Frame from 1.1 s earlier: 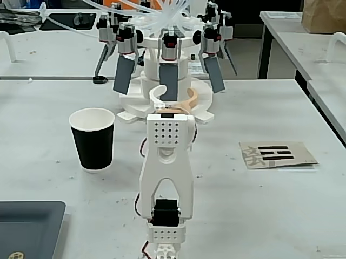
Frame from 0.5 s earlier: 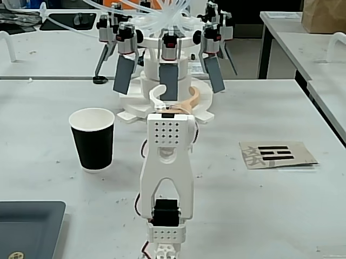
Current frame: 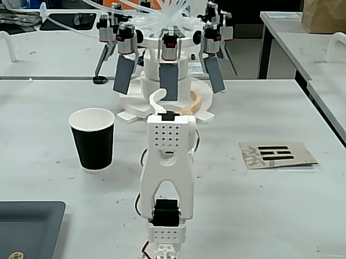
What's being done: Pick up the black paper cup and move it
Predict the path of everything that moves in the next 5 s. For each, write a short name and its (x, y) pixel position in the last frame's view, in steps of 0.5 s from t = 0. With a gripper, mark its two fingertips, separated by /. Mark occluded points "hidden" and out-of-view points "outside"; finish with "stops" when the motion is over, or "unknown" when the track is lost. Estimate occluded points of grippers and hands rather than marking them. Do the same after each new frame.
white and tan gripper: (164, 92)/(193, 93) (149, 97)/(194, 101) (135, 102)/(194, 108) (110, 110)/(177, 112) (81, 121)/(154, 113) (72, 135)/(144, 122) (61, 138)/(131, 119) (55, 138)/(123, 117) (49, 141)/(115, 119) (54, 137)/(110, 120) (69, 130)/(110, 120)

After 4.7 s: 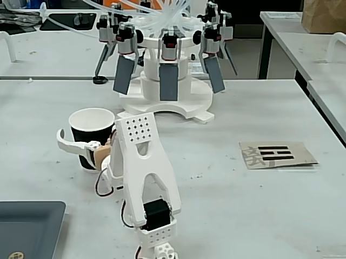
black paper cup: (93, 140) (95, 139) (97, 136) (108, 124) (122, 117) (134, 117) (150, 121) (165, 124) (172, 118) (174, 103) (174, 98)
white and tan gripper: (62, 132)/(110, 120) (74, 128)/(110, 120) (82, 126)/(110, 119) (93, 115)/(120, 111) (106, 108)/(134, 105) (117, 107)/(146, 105) (134, 111)/(164, 108) (151, 113)/(182, 112) (160, 106)/(189, 108) (163, 91)/(191, 93) (165, 86)/(191, 88)

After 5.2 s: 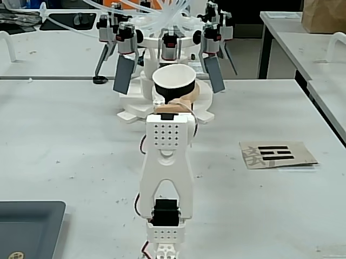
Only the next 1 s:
black paper cup: (174, 97) (174, 100) (173, 106)
white and tan gripper: (165, 84)/(191, 86) (165, 87)/(190, 90) (164, 94)/(189, 97)

